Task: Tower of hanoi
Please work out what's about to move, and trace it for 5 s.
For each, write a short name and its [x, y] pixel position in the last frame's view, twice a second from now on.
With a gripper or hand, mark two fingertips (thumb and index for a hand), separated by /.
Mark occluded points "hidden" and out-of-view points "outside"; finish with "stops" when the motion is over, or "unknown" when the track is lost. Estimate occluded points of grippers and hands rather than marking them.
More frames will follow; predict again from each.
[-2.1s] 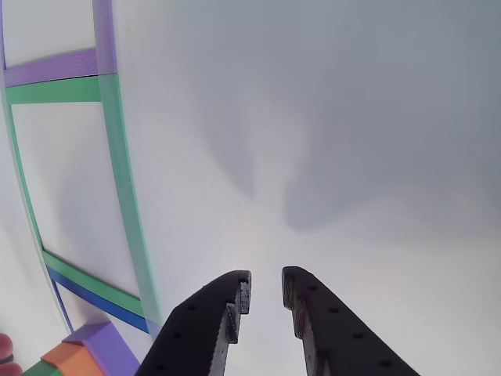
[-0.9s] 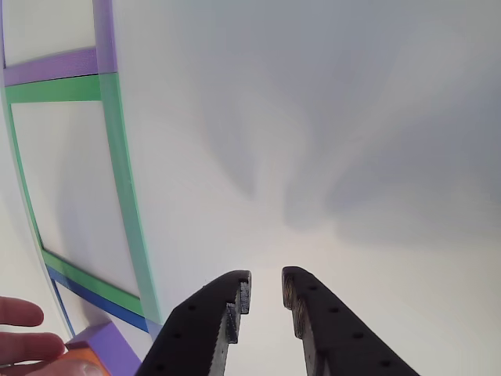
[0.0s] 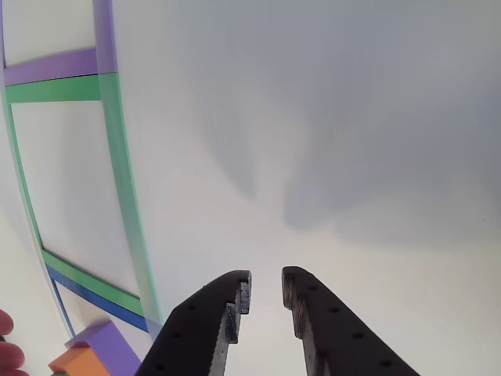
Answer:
green block: [59, 374] hidden [3, 356] hidden hidden hidden hidden hidden hidden hidden hidden
orange block: [80, 371] hidden [28, 338] hidden hidden hidden hidden hidden hidden hidden hidden
large purple block: [107, 359] [107, 359] [60, 320] hidden hidden hidden hidden hidden hidden hidden hidden
human hand: [12, 374]/[25, 374] [127, 363]/[71, 333] [79, 321]/[26, 287] outside outside outside outside outside outside outside outside

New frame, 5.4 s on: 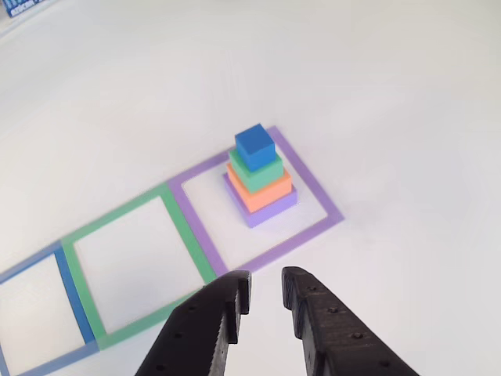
small blue cube: [255, 147] [209, 178] [149, 184] [173, 218] [193, 261] [191, 301] [229, 316] [231, 312] [240, 299] [245, 291] [245, 290]
green block: [256, 167] [211, 200] [157, 215] [179, 255] [198, 301] [196, 339] [230, 350] [231, 347] [238, 345] [251, 303] [266, 233]
orange block: [259, 183] [215, 215] [166, 237] [189, 281] [207, 324] [206, 359] [236, 367] [236, 366] [243, 364] [255, 319] [267, 244]
large purple block: [260, 196] [217, 228] [173, 256] [194, 300] [210, 341] [209, 369] [233, 374] [234, 374] hidden hidden [271, 219]
black robot gripper: [245, 273]/[288, 269] [184, 271]/[288, 269] [113, 274]/[288, 269] [98, 276]/[288, 269] [97, 276]/[288, 269] [97, 276]/[288, 269] [109, 273]/[288, 269] [148, 271]/[288, 269] [184, 270]/[289, 269] [199, 270]/[289, 269] [199, 270]/[289, 269]

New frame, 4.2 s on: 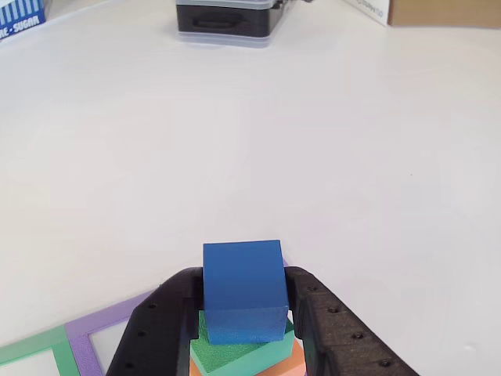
small blue cube: [245, 291] [245, 291] [245, 290] [245, 290] [245, 290] [245, 290] [245, 290] [244, 287] [242, 280] [207, 294] [144, 253]
green block: [242, 345] [257, 275] [272, 205] [378, 103] [456, 164] [491, 145] [499, 116] hidden hidden [448, 209] [348, 155]
orange block: [247, 363] [260, 289] [272, 215] [372, 117] [441, 184] [481, 180] [497, 164] hidden hidden [432, 230] [341, 174]
large purple block: hidden hidden [271, 219] [366, 126] [427, 197] [468, 201] [489, 196] [496, 215] [497, 206] [449, 233] [333, 185]
black robot gripper: [199, 270]/[289, 269] [199, 270]/[289, 269] [199, 270]/[289, 269] [199, 270]/[289, 269] [199, 270]/[289, 269] [199, 270]/[289, 269] [199, 270]/[289, 269] [189, 270]/[289, 269] [133, 272]/[289, 269] [176, 273]/[288, 269] [238, 273]/[288, 269]

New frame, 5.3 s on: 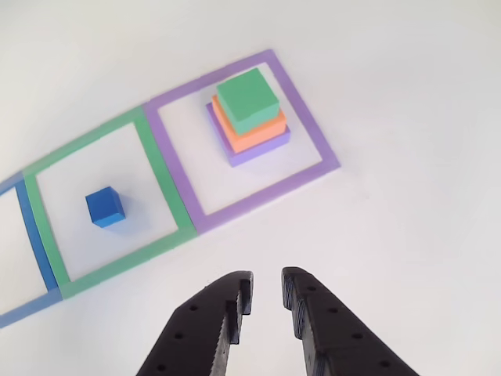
small blue cube: [105, 207] [48, 240] [2, 352] hidden hidden hidden hidden hidden hidden hidden hidden
green block: [248, 101] [194, 96] [158, 185] [152, 221] [182, 254] [198, 283] [205, 308] [204, 301] [208, 297] [217, 300] [226, 303]
orange block: [249, 117] [200, 114] [169, 210] [165, 252] [193, 287] [208, 315] [214, 338] [213, 331] [217, 332] [224, 341] [231, 350]
large purple block: [248, 128] [203, 132] [175, 231] [173, 277] [199, 310] [212, 335] [217, 355] [217, 350] [220, 350] [225, 358] [231, 365]
black robot gripper: [247, 273]/[288, 269] [119, 273]/[288, 269] [52, 283]/[288, 269] [17, 293]/[288, 269] [14, 294]/[288, 269] [12, 294]/[288, 269] [11, 295]/[288, 269] [27, 290]/[288, 269] [62, 284]/[288, 269] [106, 278]/[289, 269] [150, 273]/[289, 269]

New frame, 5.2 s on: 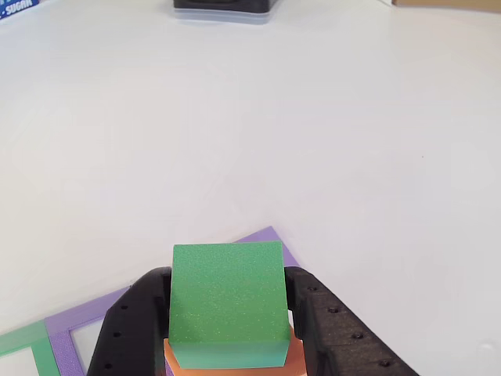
green block: [229, 305] [229, 305] [229, 305] [229, 305] [229, 305] [229, 305] [229, 305] [229, 305] [227, 317] [225, 330] [159, 265]
orange block: [234, 354] [290, 303] [345, 252] hidden hidden hidden hidden hidden hidden hidden hidden
large purple block: [233, 368] [288, 312] [342, 256] hidden hidden hidden hidden hidden hidden hidden hidden
black robot gripper: [168, 270]/[289, 269] [168, 270]/[289, 269] [168, 269]/[290, 269] [168, 269]/[290, 269] [168, 269]/[290, 269] [168, 269]/[290, 269] [168, 269]/[290, 269] [168, 269]/[290, 269] [176, 269]/[289, 269] [183, 269]/[288, 269] [166, 270]/[288, 269]

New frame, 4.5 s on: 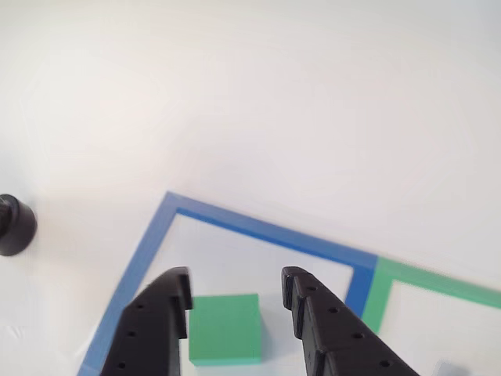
small blue cube: hidden hidden hidden [251, 189] [230, 251] [200, 263] [203, 268] [213, 274] [245, 283] stops
green block: [225, 330] [159, 265] [94, 201] [55, 162] hidden hidden hidden hidden hidden hidden [67, 217]
orange block: hidden hidden hidden [474, 153] [493, 184] [496, 173] [498, 166] [499, 163] [499, 174] [499, 201] [498, 227]
large purple block: hidden hidden hidden [461, 161] [483, 202] [486, 200] [488, 204] [492, 212] [494, 224] [492, 236] [491, 227]
black robot gripper: [183, 269]/[288, 269] [166, 270]/[288, 269] [149, 271]/[288, 269] [126, 272]/[288, 269] [93, 276]/[288, 269] [80, 278]/[288, 269] [115, 275]/[288, 269] [161, 270]/[288, 269] [200, 270]/[290, 269] stops

